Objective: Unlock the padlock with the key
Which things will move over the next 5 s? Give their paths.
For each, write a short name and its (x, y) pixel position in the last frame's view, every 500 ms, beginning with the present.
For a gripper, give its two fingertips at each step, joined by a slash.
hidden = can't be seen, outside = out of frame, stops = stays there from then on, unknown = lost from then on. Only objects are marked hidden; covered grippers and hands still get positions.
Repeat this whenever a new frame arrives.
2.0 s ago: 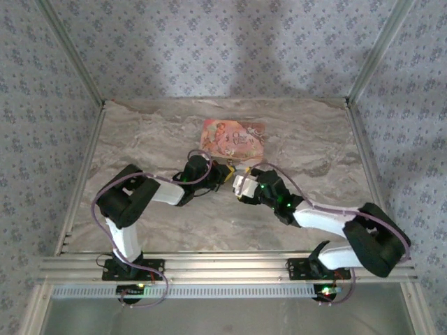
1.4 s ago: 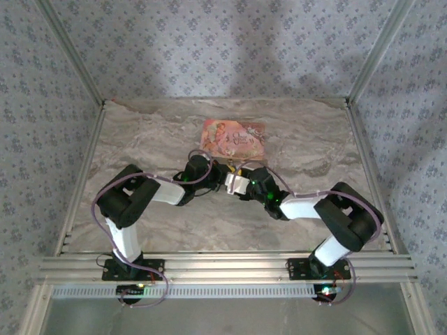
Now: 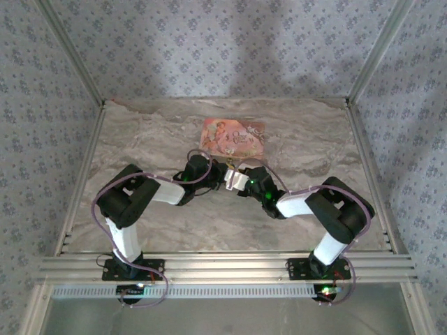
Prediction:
pink illustrated box: (232, 142) (232, 142) (231, 141) (232, 141) (233, 143) (234, 144) (234, 144) (233, 145) (230, 148) (225, 150) (224, 150)
small silver key: hidden hidden hidden (238, 169) (240, 174) (240, 176) (240, 177) (232, 178) (228, 180) stops
robot's left gripper: (232, 170)/(232, 169) (232, 168)/(232, 168) (232, 167)/(232, 167) (232, 172)/(234, 167) (216, 168)/(222, 158) (189, 143)/(201, 133) (199, 148)/(210, 141) (201, 149)/(210, 143) (199, 156)/(207, 150) (195, 162)/(204, 156) (195, 162)/(204, 156)
robot's right gripper: (236, 172)/(237, 172) (236, 170)/(237, 170) (236, 169)/(236, 169) (240, 169)/(240, 169) (241, 175)/(241, 175) (240, 179)/(240, 179) (240, 179)/(241, 179) (242, 179)/(246, 180) (245, 174)/(255, 173) (240, 165)/(248, 163) (235, 174)/(242, 171)

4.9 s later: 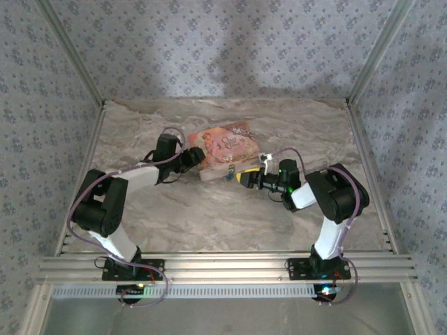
robot's left gripper: (195, 162)/(204, 156) (195, 162)/(204, 156) (195, 162)/(203, 155) (195, 162)/(203, 155) (195, 162)/(203, 155) (195, 162)/(203, 155) (196, 163)/(205, 156) (198, 166)/(207, 160) (198, 167)/(207, 161) (191, 163)/(203, 157) (214, 152)/(226, 149)
robot's right gripper: (237, 174)/(245, 172) (229, 173)/(236, 170) (227, 173)/(233, 170) (226, 172)/(231, 170) (228, 172)/(230, 171) (231, 171)/(232, 171) (236, 169)/(236, 169) (239, 166)/(239, 167) stops

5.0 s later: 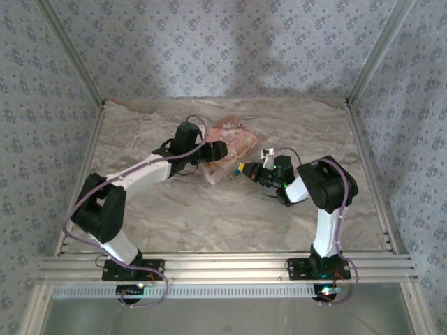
small blue padlock: (236, 172) (241, 169) (246, 166) (251, 176) (256, 194) (256, 211) (254, 214) stops
small silver key: (235, 177) (239, 174) (243, 171) (250, 182) (256, 201) (256, 219) stops
robot's left gripper: (214, 153)/(226, 150) (216, 158)/(228, 155) (215, 158)/(227, 155) (199, 152)/(214, 148) (161, 158)/(181, 151) (153, 159)/(173, 151) (152, 160)/(172, 152) (139, 151)/(162, 145) (115, 162)/(140, 153) (113, 173)/(138, 165) (124, 164)/(149, 161)
robot's right gripper: (240, 167)/(240, 167) (241, 165)/(242, 165) (247, 161)/(247, 162) (258, 160)/(258, 160) (259, 194)/(260, 194) (257, 210)/(257, 210) (253, 208)/(258, 208) (272, 168)/(284, 168) (298, 158)/(322, 161) (296, 163)/(320, 163) (297, 158)/(320, 159)

